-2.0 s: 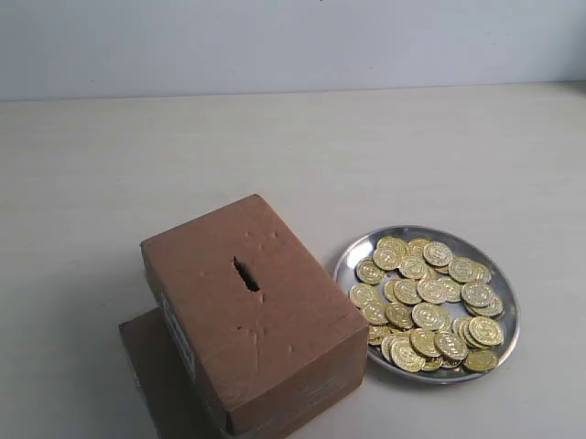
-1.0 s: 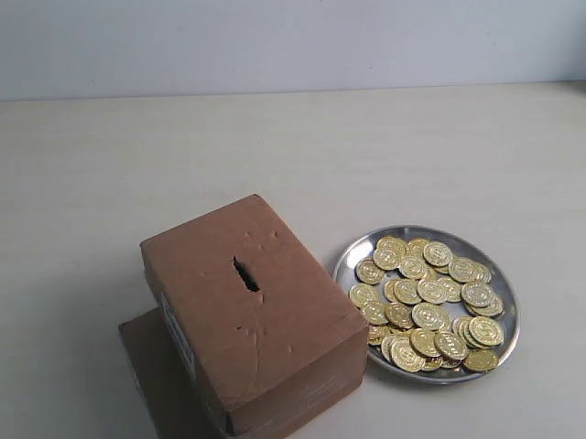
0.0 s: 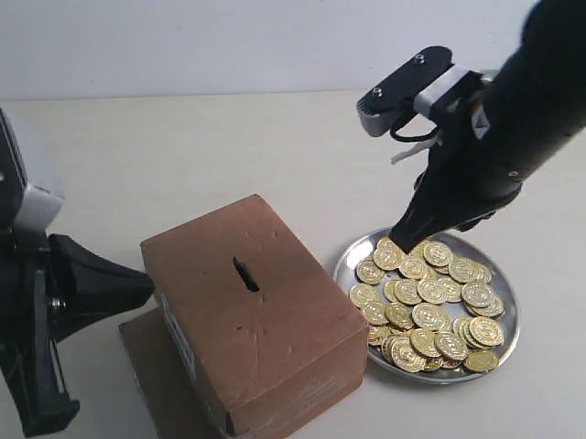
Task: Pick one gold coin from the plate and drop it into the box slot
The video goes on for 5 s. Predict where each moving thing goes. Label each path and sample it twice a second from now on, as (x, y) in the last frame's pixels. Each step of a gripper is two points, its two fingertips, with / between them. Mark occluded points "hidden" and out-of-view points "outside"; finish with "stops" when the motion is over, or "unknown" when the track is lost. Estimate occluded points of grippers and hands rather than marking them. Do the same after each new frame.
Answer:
gold coin: (477, 294) (477, 294) (477, 294) (477, 294) (477, 294) (479, 294) (478, 294) (477, 292) (476, 286) (404, 263) (327, 305)
robot's left gripper: (145, 287)/(145, 288) (167, 322)/(168, 323) (172, 320)/(172, 320) (172, 319)/(172, 320) (172, 319)/(172, 320) (172, 319)/(172, 320) (172, 319)/(172, 320) (172, 319)/(172, 320) (172, 319)/(172, 320) (184, 351)/(184, 359) (219, 326)/(198, 399)
robot's right gripper: (423, 225)/(438, 211) (451, 308)/(493, 269) (454, 313)/(495, 286) (447, 319)/(486, 292) (453, 317)/(491, 288) (451, 315)/(488, 293) (451, 313)/(484, 293) (457, 311)/(484, 295) (456, 302)/(483, 285) (389, 296)/(413, 284) (304, 261)/(322, 237)

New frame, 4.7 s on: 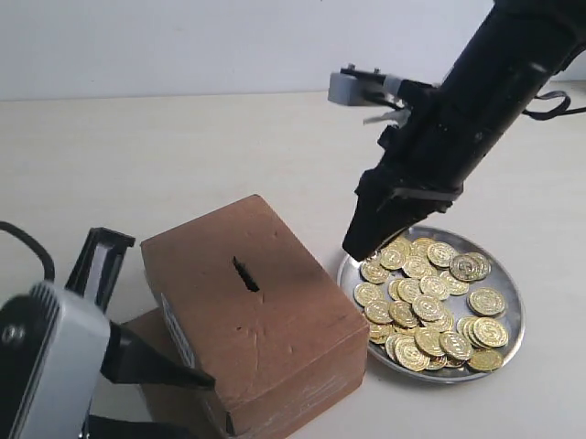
gold coin: (375, 253) (296, 339) (274, 414) hidden hidden hidden (260, 390) (250, 326) hidden hidden hidden
robot's left gripper: (205, 379)/outside (215, 308)/(195, 382) (213, 398)/outside (262, 406)/outside (259, 426)/outside outside outside (242, 271)/(240, 273) (234, 265)/(232, 267) (242, 262)/(240, 264) (242, 262)/(240, 264)
robot's right gripper: (349, 257)/(370, 247) (275, 328)/(289, 283) outside/(276, 405) outside/(264, 418) outside/(256, 420) outside/(258, 421) (333, 348)/(343, 247) outside outside outside outside

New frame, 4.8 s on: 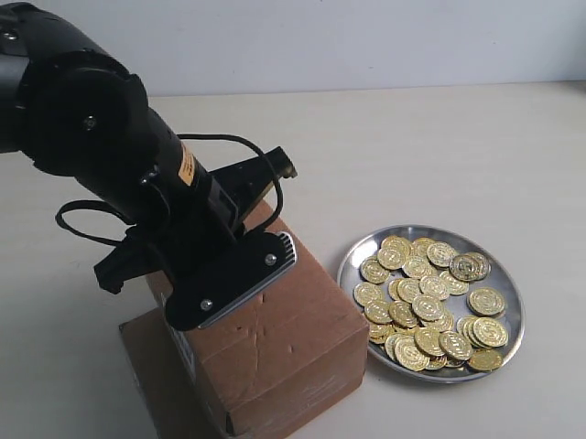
robot's left gripper: (243, 262)/(241, 263) (242, 263)/(237, 267) (208, 166)/(203, 176) (65, 189)/(65, 191) (60, 290)/(61, 291) (39, 336)/(40, 336) (38, 334)/(38, 334) outside outside outside outside
robot's right gripper: outside outside outside outside (583, 244)/(584, 244) (567, 265)/(568, 265) (568, 264)/(568, 264) outside outside outside outside

